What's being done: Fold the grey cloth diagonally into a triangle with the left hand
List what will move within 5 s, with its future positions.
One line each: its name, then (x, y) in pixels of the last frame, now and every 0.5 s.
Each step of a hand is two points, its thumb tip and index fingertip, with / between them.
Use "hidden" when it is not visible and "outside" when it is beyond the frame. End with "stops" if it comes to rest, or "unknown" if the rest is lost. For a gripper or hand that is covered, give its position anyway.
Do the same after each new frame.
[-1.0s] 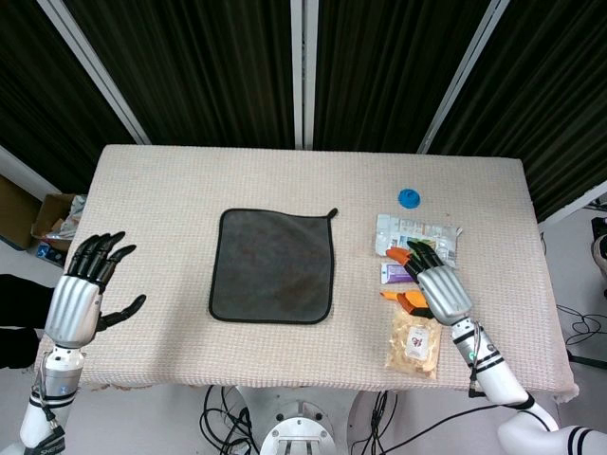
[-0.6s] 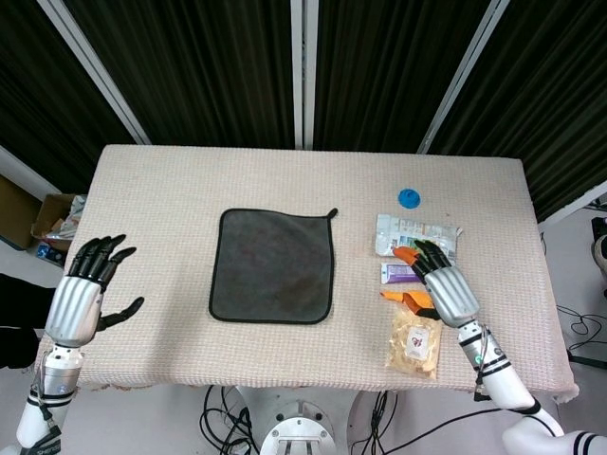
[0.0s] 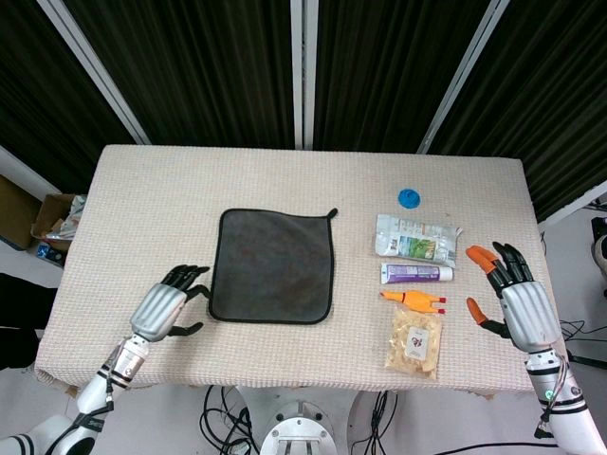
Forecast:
grey and green cloth: (273, 266) (273, 266) (274, 265) (263, 271) (237, 288) (249, 282) (258, 275) (261, 272) stops
left robot hand: (201, 324)/(209, 295) (223, 325)/(230, 299) (221, 317)/(227, 300) (205, 316)/(209, 303) (170, 322)/(174, 310) (230, 291)/(236, 282) (269, 261)/(276, 251) (292, 253)/(299, 246) (284, 260)/(301, 233) (268, 302)/(287, 279) (279, 335)/(294, 321)
right robot hand: (469, 300)/(467, 250) (467, 300)/(466, 252) (466, 302)/(465, 254) (463, 301)/(462, 253) (458, 301)/(456, 254) (472, 304)/(473, 257) (481, 306)/(483, 258) (481, 305)/(483, 255) (478, 303)/(479, 254) (470, 303)/(469, 255) (468, 304)/(466, 256)

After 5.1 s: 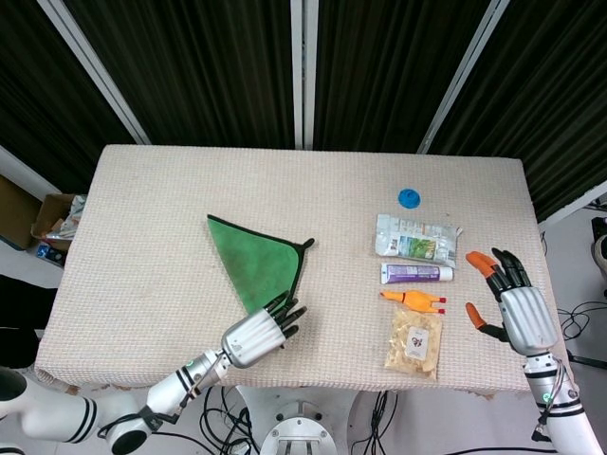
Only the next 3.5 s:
grey and green cloth: (262, 271) (262, 272) (264, 276) (263, 271) (260, 264) (255, 257) (252, 253) (251, 252)
left robot hand: (283, 340)/(297, 329) (282, 344)/(291, 337) (283, 347)/(291, 342) (271, 309)/(279, 299) (240, 256)/(247, 241) (225, 232)/(231, 215) (214, 234)/(217, 200) (167, 240)/(163, 192)
right robot hand: (468, 304)/(466, 256) (467, 304)/(465, 256) (467, 304)/(465, 257) (469, 303)/(467, 255) (471, 303)/(470, 255) (473, 303)/(473, 255) (475, 303)/(475, 255) (488, 302)/(489, 253)

